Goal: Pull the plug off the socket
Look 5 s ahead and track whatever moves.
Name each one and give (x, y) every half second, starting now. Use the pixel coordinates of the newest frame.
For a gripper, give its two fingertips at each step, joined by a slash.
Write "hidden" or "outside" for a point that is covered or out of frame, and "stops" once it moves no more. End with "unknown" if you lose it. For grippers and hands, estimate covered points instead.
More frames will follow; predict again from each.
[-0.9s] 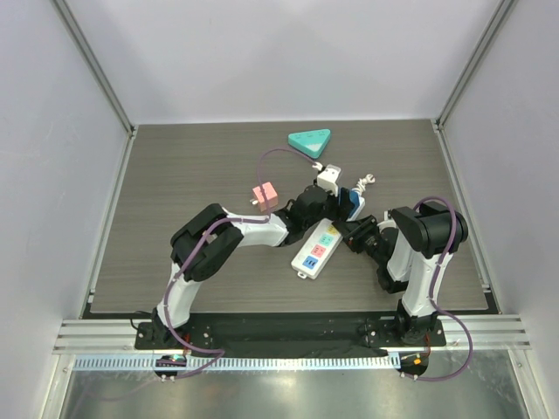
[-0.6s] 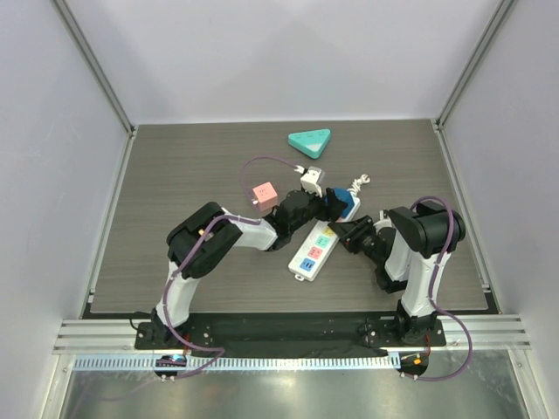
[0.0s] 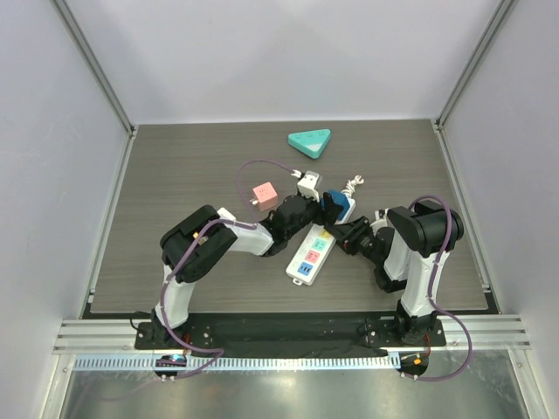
blue cube plug: (336, 204) (338, 203) (334, 203) (330, 203) (323, 189) (300, 188) (298, 187) (309, 181) stops
white power strip: (321, 240) (321, 240) (319, 241) (317, 242) (317, 242) (317, 242) (317, 242) (317, 242) (330, 237) (376, 234) (399, 247)
robot's left gripper: (328, 201)/(343, 207) (330, 199)/(345, 206) (326, 201)/(339, 207) (320, 202)/(334, 207) (317, 185)/(330, 190) (287, 189)/(304, 191) (287, 192)/(304, 194) (282, 198)/(307, 202) (276, 194)/(301, 199) (273, 193)/(299, 199) (268, 194)/(294, 199)
robot's right gripper: (327, 231)/(330, 237) (328, 231)/(330, 237) (326, 232)/(329, 237) (324, 234)/(326, 239) (324, 234)/(327, 239) (324, 234)/(327, 239) (324, 234)/(327, 239) (324, 233)/(327, 239) (331, 224)/(336, 230) (391, 220)/(395, 228) (406, 230)/(414, 253)

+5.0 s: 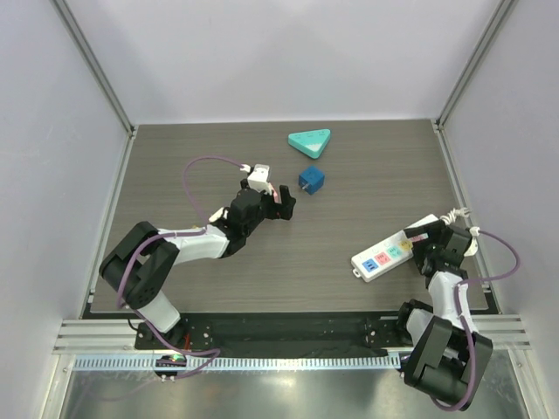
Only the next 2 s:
robot's left gripper: (269, 194)/(294, 199) (271, 196)/(296, 200) (258, 219)/(278, 220) (240, 248)/(249, 250) (248, 256)/(251, 259)
robot's right gripper: (406, 230)/(415, 254) (407, 216)/(423, 240) (346, 223)/(371, 235) (330, 248)/(353, 257) (335, 246)/(348, 257)

